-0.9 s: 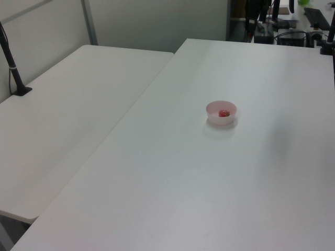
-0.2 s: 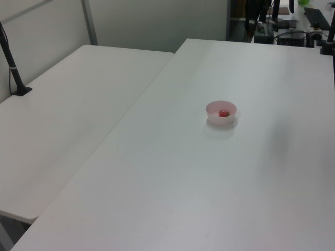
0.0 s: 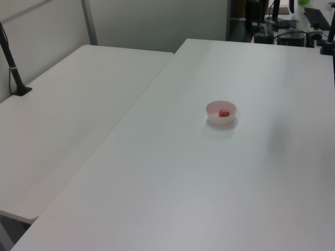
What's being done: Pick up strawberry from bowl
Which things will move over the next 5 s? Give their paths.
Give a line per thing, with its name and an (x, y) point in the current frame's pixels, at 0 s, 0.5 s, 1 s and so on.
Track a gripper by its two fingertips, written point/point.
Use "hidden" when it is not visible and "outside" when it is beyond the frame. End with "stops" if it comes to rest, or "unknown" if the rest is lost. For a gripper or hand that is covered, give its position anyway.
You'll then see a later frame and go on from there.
red strawberry with green leaves: (224, 115) (224, 115) (224, 115) (224, 115) (224, 113) (224, 109) (231, 92) (250, 74) (264, 79) (263, 86) (263, 86)
gripper: (260, 24)/(254, 33) (241, 57)/(243, 68) (236, 86)/(227, 97) (231, 104)/(218, 111) (230, 108)/(217, 115) (228, 114)/(221, 118) (229, 93)/(223, 96) (255, 72)/(251, 75) (266, 80)/(263, 84) (264, 74)/(256, 83) (265, 46)/(254, 54)

